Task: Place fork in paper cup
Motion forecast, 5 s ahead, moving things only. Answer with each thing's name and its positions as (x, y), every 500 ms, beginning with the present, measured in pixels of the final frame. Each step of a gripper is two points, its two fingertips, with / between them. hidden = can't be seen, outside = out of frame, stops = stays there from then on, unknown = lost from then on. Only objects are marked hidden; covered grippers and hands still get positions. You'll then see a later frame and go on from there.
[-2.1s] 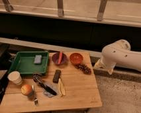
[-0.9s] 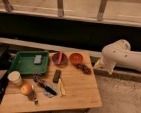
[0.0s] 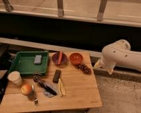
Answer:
robot's right gripper: (97, 66)/(112, 72) (96, 66)/(111, 72) (82, 67)/(96, 69) (66, 68)/(81, 68) (67, 68)/(81, 68) (56, 68)/(71, 66) (43, 73)/(58, 69) (33, 77)/(49, 71) (33, 78)/(49, 71) (28, 82)/(44, 75) (24, 89)/(40, 82)

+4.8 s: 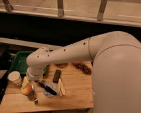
robot's right gripper: (26, 86)/(41, 79) (22, 92)/(38, 84) (20, 93)/(36, 84) (21, 97)/(37, 88) (24, 102)/(39, 95) (26, 105)/(41, 99) (25, 105)/(40, 99) (25, 106)/(40, 99) (24, 106)/(40, 98) (24, 108)/(40, 99) (26, 109)/(41, 100)

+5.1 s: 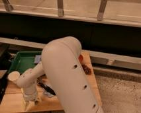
metal fork: (35, 95) (32, 97) (26, 100) (27, 100) (29, 97) (31, 93) (32, 90) (31, 85) (31, 74) (28, 70) (23, 68)
red-yellow apple: (27, 90) (27, 90) (13, 95) (11, 97) (10, 97) stops
small blue cup: hidden hidden (16, 98) (14, 100) stops
robot's right gripper: (26, 109)/(41, 100) (30, 107)/(38, 102) (33, 106)/(35, 105) (34, 104)/(36, 103) (37, 100)/(39, 100) (39, 95)/(41, 94) (39, 89)/(41, 89) (35, 82)/(38, 81) (34, 69)/(37, 69) (34, 58)/(37, 58) (28, 57)/(30, 57)

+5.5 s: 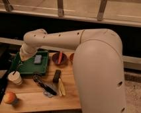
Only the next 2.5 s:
metal fork: (19, 66) (18, 67) (17, 68) (16, 69) (16, 71) (16, 72)
robot's right gripper: (24, 58)/(27, 58) (23, 59)/(25, 58) (21, 60)/(23, 59) (19, 61)/(21, 61) (18, 63)/(20, 62) (18, 66)/(20, 65)

